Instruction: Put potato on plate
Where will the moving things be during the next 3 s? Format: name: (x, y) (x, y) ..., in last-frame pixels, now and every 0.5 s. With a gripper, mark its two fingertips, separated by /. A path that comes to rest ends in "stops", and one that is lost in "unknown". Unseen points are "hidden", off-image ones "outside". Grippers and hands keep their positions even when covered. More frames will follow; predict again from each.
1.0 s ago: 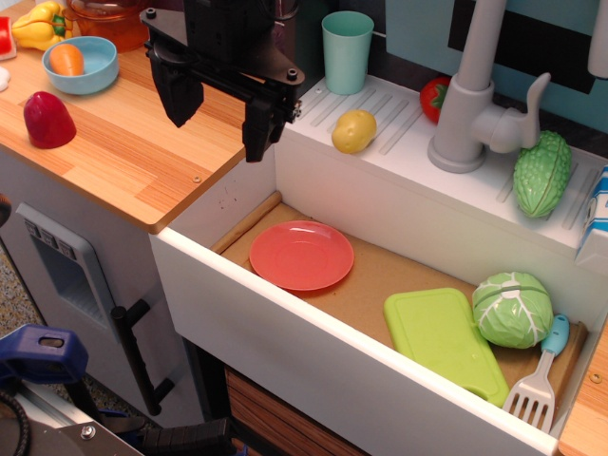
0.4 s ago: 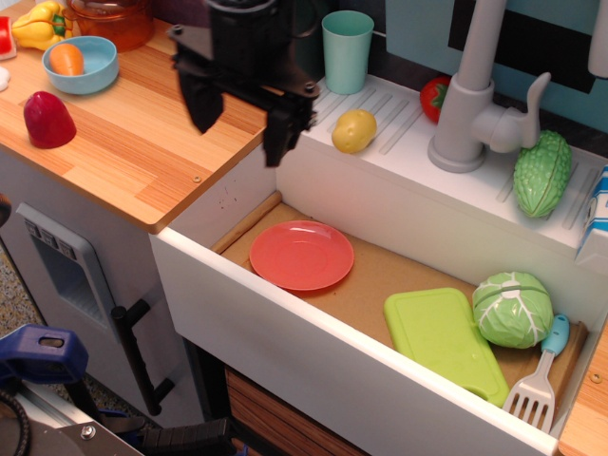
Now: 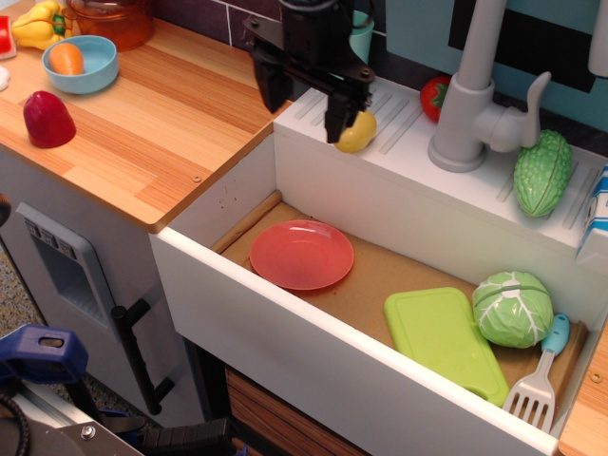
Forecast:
yellow potato: (354, 131) (354, 131) (354, 131) (340, 152) (317, 187) (309, 218) (301, 250)
black robot gripper: (273, 113)/(333, 142) (313, 120)/(366, 149) (332, 129)/(378, 158) (319, 153)/(359, 174) (296, 190)/(339, 208) (287, 221)/(333, 240) (277, 253)/(328, 272)

